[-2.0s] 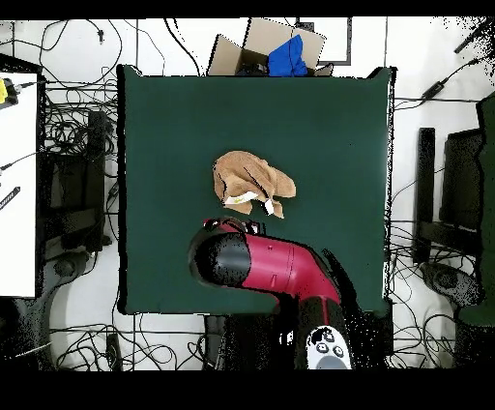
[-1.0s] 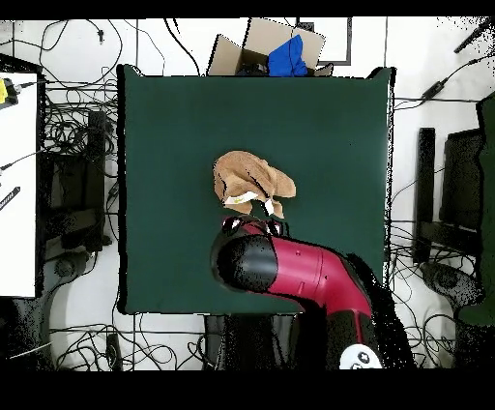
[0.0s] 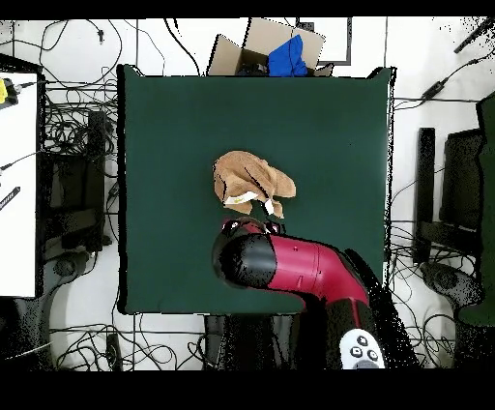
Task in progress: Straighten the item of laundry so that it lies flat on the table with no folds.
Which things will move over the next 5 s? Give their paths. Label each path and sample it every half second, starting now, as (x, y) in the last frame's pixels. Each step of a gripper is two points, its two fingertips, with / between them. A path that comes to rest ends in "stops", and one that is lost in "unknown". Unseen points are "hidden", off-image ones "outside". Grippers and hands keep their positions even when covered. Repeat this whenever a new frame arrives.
gripper: (246, 226)/(263, 226) (248, 233)/(264, 234) (245, 237)/(261, 237) (244, 235)/(260, 235) (244, 238)/(259, 237) (242, 238)/(258, 238) (241, 237)/(256, 237) (238, 240)/(253, 239) (235, 246)/(250, 246) (234, 253)/(248, 252) (232, 254)/(246, 253)

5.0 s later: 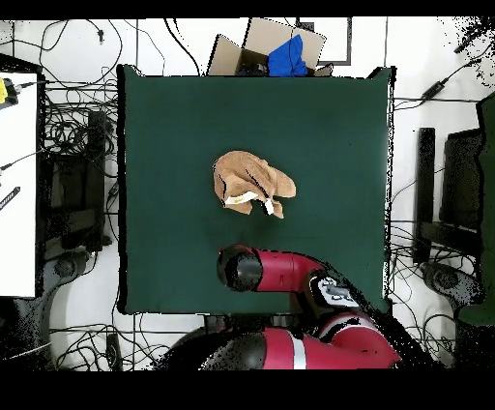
gripper: (232, 254)/(246, 253) (230, 255)/(244, 253) (228, 258)/(241, 257) (228, 258)/(241, 257) (228, 258)/(241, 256) (228, 258)/(241, 256) (228, 258)/(241, 256) (226, 259)/(239, 257) stops

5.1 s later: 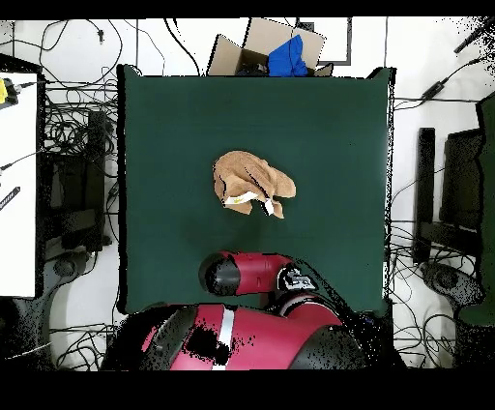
gripper: (224, 260)/(237, 257) (224, 260)/(237, 257) (224, 259)/(237, 256) (224, 259)/(237, 256) (225, 259)/(238, 256) (226, 244)/(240, 242) (224, 247)/(238, 245) (222, 255)/(236, 252) (226, 255)/(240, 252) (231, 253)/(246, 251) (232, 254)/(246, 252)

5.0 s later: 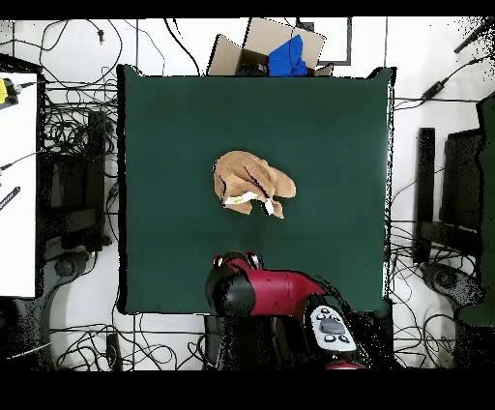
gripper: (232, 254)/(246, 252) (232, 254)/(246, 252) (232, 254)/(246, 251) (232, 251)/(247, 249) (234, 251)/(249, 249) (238, 244)/(253, 242) (240, 238)/(255, 236) (240, 233)/(255, 231) (242, 227)/(257, 225) (244, 218)/(259, 216) (245, 208)/(261, 206)

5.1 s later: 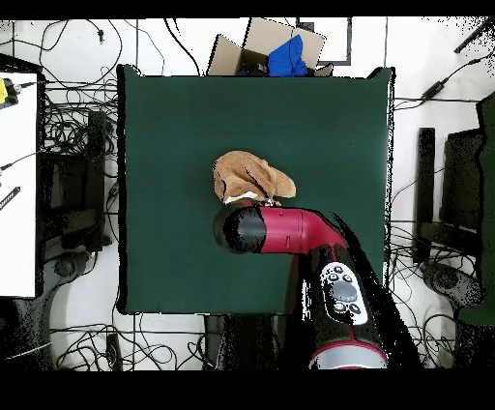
gripper: (245, 207)/(261, 206) (238, 206)/(253, 204) (238, 202)/(255, 201) (244, 206)/(263, 207) (249, 203)/(267, 205) (249, 202)/(266, 203) (248, 206)/(265, 207) (248, 211)/(263, 212) (245, 211)/(261, 211) (245, 198)/(261, 198) (251, 186)/(267, 187)

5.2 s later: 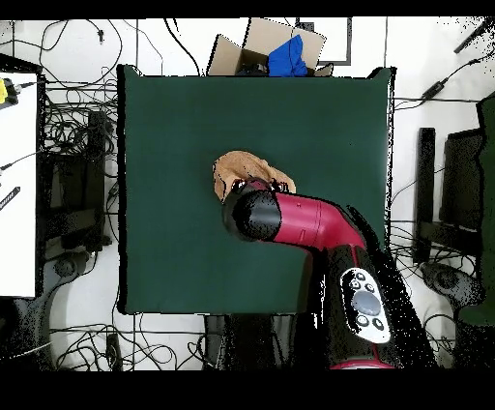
gripper: (253, 183)/(269, 184) (259, 166)/(276, 167) (256, 162)/(273, 162) (253, 166)/(269, 167) (252, 168)/(268, 169) (254, 168)/(270, 168) (258, 164)/(274, 165) (259, 165)/(274, 166) (259, 173)/(275, 174) (259, 181)/(275, 181) (258, 186)/(273, 187)

